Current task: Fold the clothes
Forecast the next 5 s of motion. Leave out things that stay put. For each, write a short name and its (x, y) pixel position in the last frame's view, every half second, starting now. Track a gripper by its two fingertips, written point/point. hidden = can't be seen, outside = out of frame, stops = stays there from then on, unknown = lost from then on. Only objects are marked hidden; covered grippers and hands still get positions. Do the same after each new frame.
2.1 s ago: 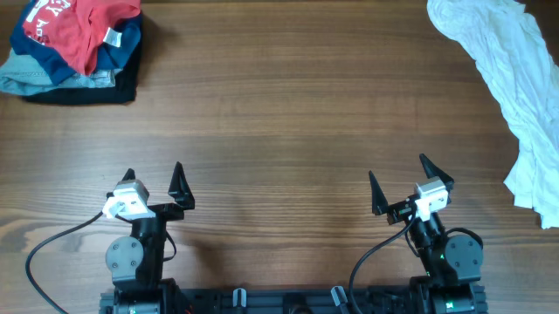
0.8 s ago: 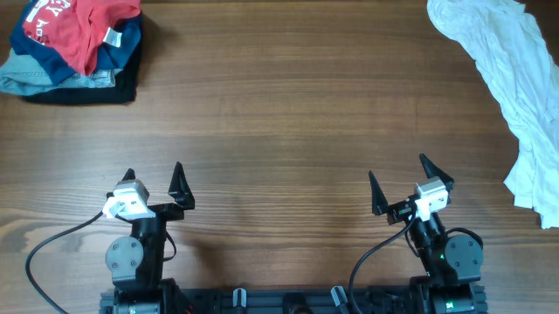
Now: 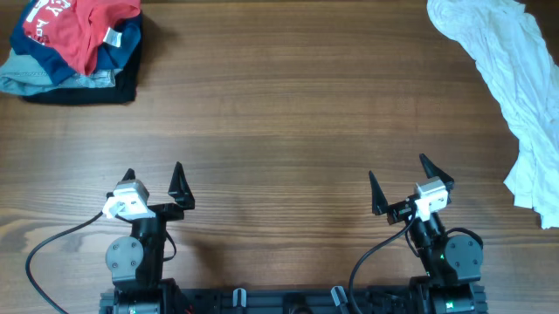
white t-shirt with black print: (517, 87) (517, 87) (517, 87) (517, 87) (517, 87) (517, 87) (517, 87) (500, 85) (434, 78) (362, 93) (353, 100)
robot's left gripper: (134, 170)/(178, 164) (134, 169)/(178, 164) (134, 163)/(179, 160) (135, 120)/(180, 117) (163, 62)/(208, 57) (177, 65)/(219, 60) (177, 61)/(220, 57) (180, 66)/(222, 60) (180, 65)/(222, 60) (171, 65)/(214, 60) (171, 65)/(214, 60)
robot's right gripper: (373, 172)/(419, 155) (377, 168)/(427, 152) (380, 166)/(432, 149) (386, 96)/(441, 74) (361, 60)/(403, 38) (428, 22)/(474, 22) (500, 60)/(534, 73) (503, 86)/(508, 88) (385, 75)/(386, 75) (312, 117)/(319, 116) (366, 45)/(388, 46)

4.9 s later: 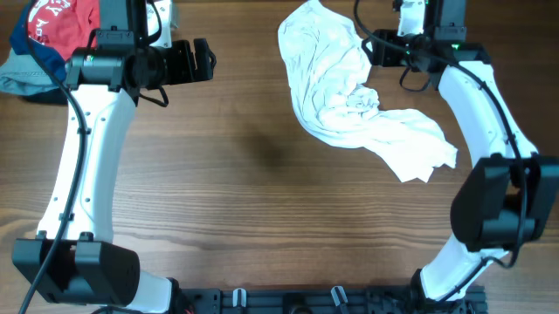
white t-shirt with black print: (353, 100) (353, 100) (353, 100) (359, 97) (364, 99) (356, 103) (352, 107) (348, 112) stops
robot's left gripper: (171, 65)/(214, 60) (171, 69)/(214, 64) (171, 69)/(214, 63) (171, 59)/(214, 54) (137, 50)/(183, 42) (113, 59)/(161, 47) (129, 76)/(175, 65) (237, 103)/(272, 113) (250, 118)/(276, 137) (254, 120)/(272, 139) (255, 118)/(273, 137)
robot's right gripper: (364, 44)/(387, 44) (358, 65)/(377, 67) (363, 62)/(363, 62) outside (365, 7)/(365, 7) (268, 58)/(268, 58) (277, 60)/(303, 50) (355, 37)/(385, 38) (356, 36)/(386, 37) stops

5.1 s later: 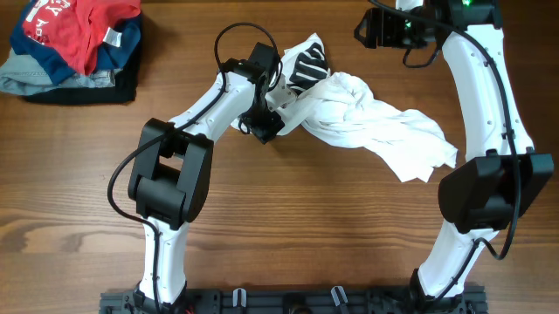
white t-shirt with black print: (348, 113) (348, 113) (342, 108) (336, 104) (326, 98) (312, 99) (292, 103) (280, 103) (282, 97) (285, 109) (286, 118)
robot's left gripper: (255, 118)/(273, 137) (257, 127)/(265, 135) (257, 128)/(257, 128) (239, 11)/(239, 11) outside (208, 12)/(208, 12) (155, 22)/(155, 22) (154, 24)/(155, 24) (155, 25)/(155, 25) (157, 43)/(157, 43) (157, 42)/(157, 42)
robot's right gripper: (356, 33)/(387, 34) (358, 33)/(390, 34) (360, 42)/(389, 43) (356, 50)/(386, 49) (353, 63)/(383, 57) (363, 83)/(395, 83) (387, 103)/(420, 109) (388, 122)/(402, 126) (434, 81)/(434, 81) (397, 161)/(405, 164) (386, 141)/(410, 148)

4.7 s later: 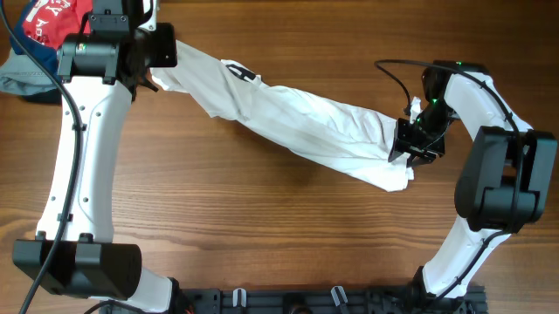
white t-shirt with black print: (286, 119) (286, 118) (290, 112) (299, 97) (277, 106) (254, 115) (247, 123) (249, 127) (250, 128) (251, 128) (278, 88)
robot's left gripper: (157, 42)/(157, 42) (157, 42)/(157, 42) (157, 42)/(157, 42) (157, 40)/(157, 40) (123, 40)/(123, 40) (115, 41)/(115, 41) (116, 40)/(116, 40) (119, 48)/(119, 48) (121, 54)/(121, 54) (123, 57)/(123, 57) (117, 33)/(117, 33)
robot's right gripper: (391, 160)/(405, 165) (387, 148)/(409, 154) (402, 138)/(402, 139) (403, 84)/(404, 84) (351, 119)/(351, 119) (315, 157)/(316, 157) (282, 175)/(305, 161) (287, 190)/(311, 182) (289, 192)/(307, 185) (302, 189)/(302, 189) (444, 54)/(444, 54)

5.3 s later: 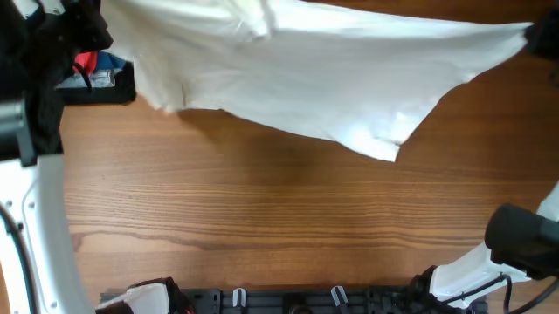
white t-shirt with black print: (295, 63) (307, 80) (274, 125) (304, 126) (313, 111) (307, 112) stops
robot's left gripper: outside outside (60, 42)/(60, 42) (118, 30)/(118, 30) (164, 11)/(164, 11) (189, 18)/(189, 18) (168, 16)/(206, 10) (239, 46)/(269, 62) (220, 62)/(242, 70) (226, 73)/(241, 75) (230, 73)/(242, 72)
robot's right gripper: (535, 29)/(536, 29) outside outside outside (499, 18)/(499, 18) (463, 20)/(463, 20) (460, 26)/(460, 26) (457, 35)/(457, 35) (456, 38)/(456, 38) stops

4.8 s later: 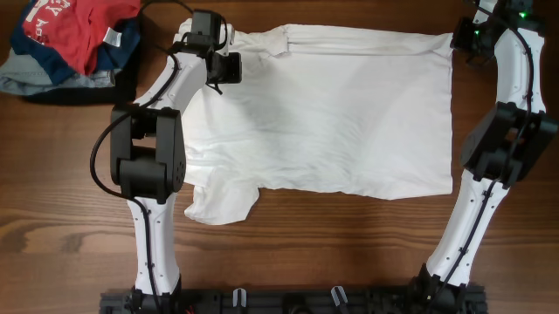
white t-shirt with black print: (307, 116) (307, 116) (307, 116) (307, 117) (304, 120) (300, 128) (295, 137) stops
robot's left gripper: (229, 72)/(241, 71) (231, 74)/(242, 73) (236, 72)/(237, 72) (234, 58)/(234, 58) (180, 20)/(180, 20) (160, 44)/(160, 44) (156, 70)/(157, 70) (162, 95)/(166, 94) (151, 63)/(186, 59) (171, 60)/(203, 66) (183, 62)/(200, 66)
robot's right gripper: (456, 39)/(456, 39) (456, 39)/(456, 39) (456, 39)/(456, 39) (455, 40)/(455, 40) (463, 34)/(463, 34) (486, 69)/(486, 69) (457, 100)/(457, 100) (450, 108)/(455, 111) (441, 94)/(452, 98) (425, 86)/(437, 89) (425, 86)/(438, 89)

